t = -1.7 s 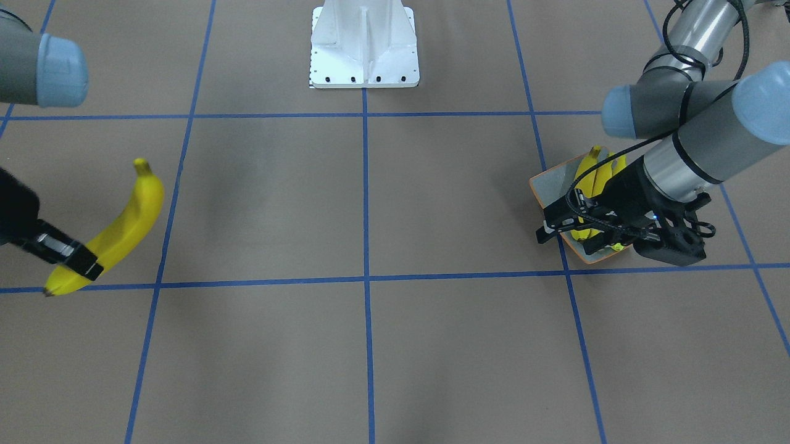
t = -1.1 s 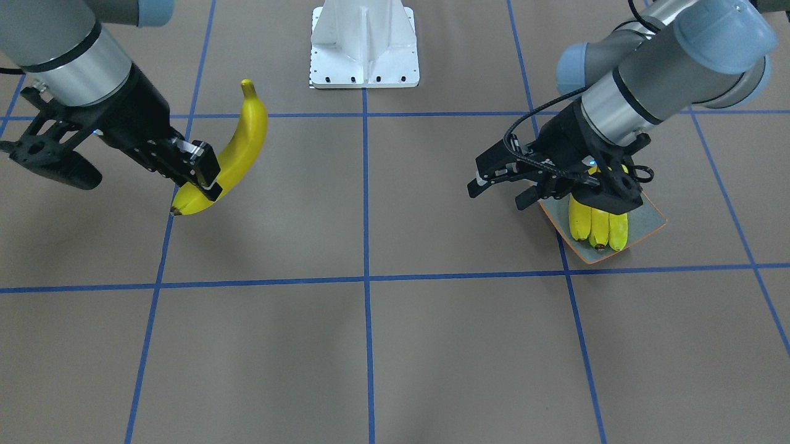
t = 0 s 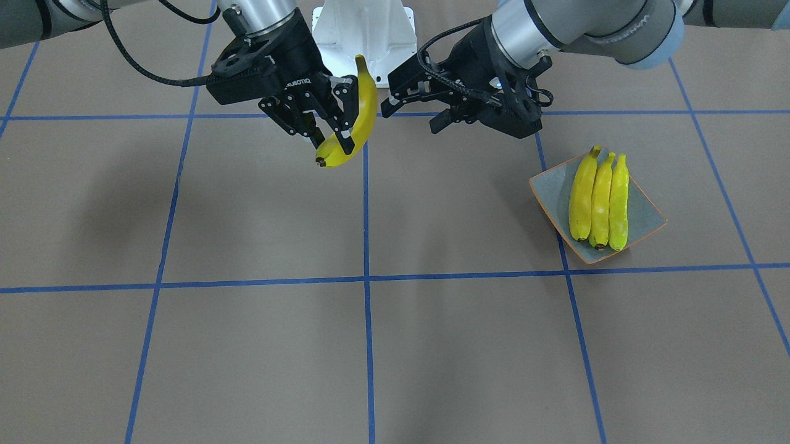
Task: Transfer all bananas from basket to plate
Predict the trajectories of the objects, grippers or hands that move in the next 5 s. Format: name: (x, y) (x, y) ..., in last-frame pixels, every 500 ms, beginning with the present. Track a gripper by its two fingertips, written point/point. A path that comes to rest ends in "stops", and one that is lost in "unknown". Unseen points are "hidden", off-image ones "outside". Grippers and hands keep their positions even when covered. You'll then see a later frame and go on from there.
yellow banana: (358, 117) (361, 116) (363, 115) (365, 113) (366, 113) (367, 112) (367, 112) (368, 113) (369, 114) (409, 125) (463, 140)
robot's left gripper: (430, 129)/(385, 113) (424, 126)/(380, 110) (413, 121)/(369, 104) (405, 115)/(362, 97) (401, 112)/(357, 94) (391, 109)/(355, 94) (383, 106)/(357, 95) (379, 104)/(359, 97) (380, 105)/(360, 98) (406, 119)/(387, 115) (469, 128)/(453, 128)
robot's right gripper: (346, 153)/(325, 155) (363, 141)/(342, 147) (364, 140)/(343, 147) (363, 141)/(342, 147) (362, 141)/(341, 148) (362, 141)/(341, 147) (362, 142)/(341, 148) (362, 141)/(340, 148) (373, 131)/(325, 144) (341, 142)/(293, 154) (289, 162)/(244, 168)

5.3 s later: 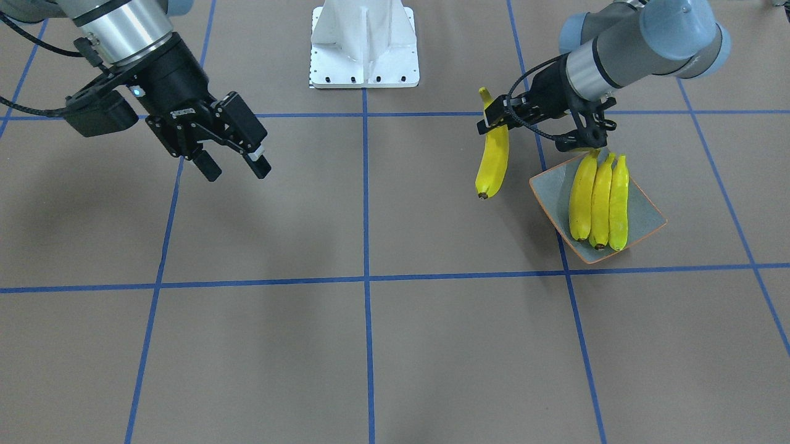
yellow banana: (494, 148) (514, 146) (534, 144) (554, 142) (555, 152) (554, 162) (554, 165) (561, 170) (568, 174) (574, 178) (572, 181)
robot's left gripper: (495, 130)/(479, 130) (525, 134)/(508, 132) (559, 126)/(540, 125) (572, 117)/(552, 120) (568, 125)/(549, 130) (567, 132)/(548, 137) (567, 136)/(548, 142) (569, 138)/(550, 144) (581, 144)/(562, 151) stops
robot's right gripper: (263, 176)/(218, 178) (213, 199)/(162, 198) (189, 208)/(134, 206) (185, 210)/(131, 208) (182, 210)/(127, 208) (181, 210)/(126, 208) (182, 210)/(127, 208) (182, 209)/(128, 207) (184, 209)/(129, 206) stops

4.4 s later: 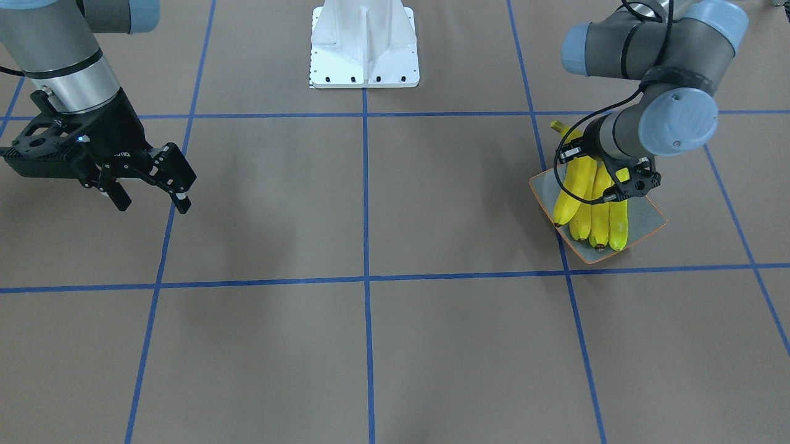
robot's left gripper: (581, 143)/(562, 151) (580, 145)/(562, 153) (580, 149)/(560, 157) (589, 147)/(550, 161) (612, 156)/(567, 170) (717, 199)/(656, 201) outside/(747, 232) outside outside outside outside
robot's right gripper: (184, 210)/(130, 207) (188, 210)/(133, 208) (189, 210)/(134, 208) (189, 210)/(134, 208) (174, 208)/(116, 206) (85, 206)/(16, 210) outside outside outside stops

